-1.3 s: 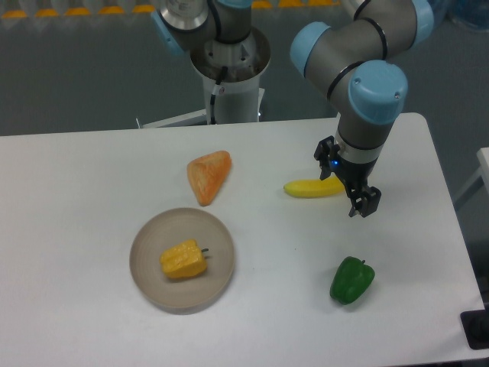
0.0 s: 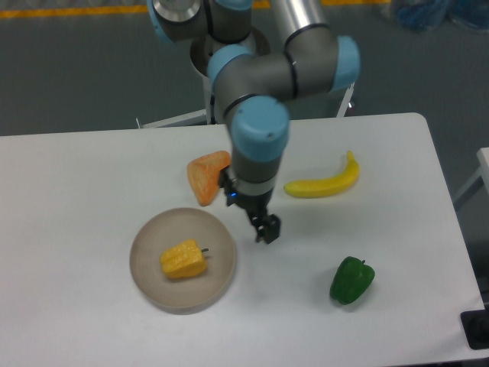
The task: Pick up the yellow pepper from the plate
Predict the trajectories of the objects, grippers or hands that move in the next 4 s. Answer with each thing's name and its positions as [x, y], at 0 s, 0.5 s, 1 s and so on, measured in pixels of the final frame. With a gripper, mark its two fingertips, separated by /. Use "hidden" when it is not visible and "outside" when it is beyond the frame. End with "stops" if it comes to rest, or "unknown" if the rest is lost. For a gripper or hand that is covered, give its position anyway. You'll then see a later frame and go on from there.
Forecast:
yellow bell pepper: [184, 259] [184, 259] [184, 259] [185, 260] [186, 260] [237, 241] [306, 216] [322, 200] [333, 196]
gripper: [256, 237]/[229, 204] [214, 270]/[193, 236] [196, 272]/[177, 237] [191, 276]/[172, 242] [183, 264]/[181, 259] [241, 239]/[237, 235] [309, 214]/[306, 212] [323, 197]/[322, 196] [335, 194]/[333, 192]

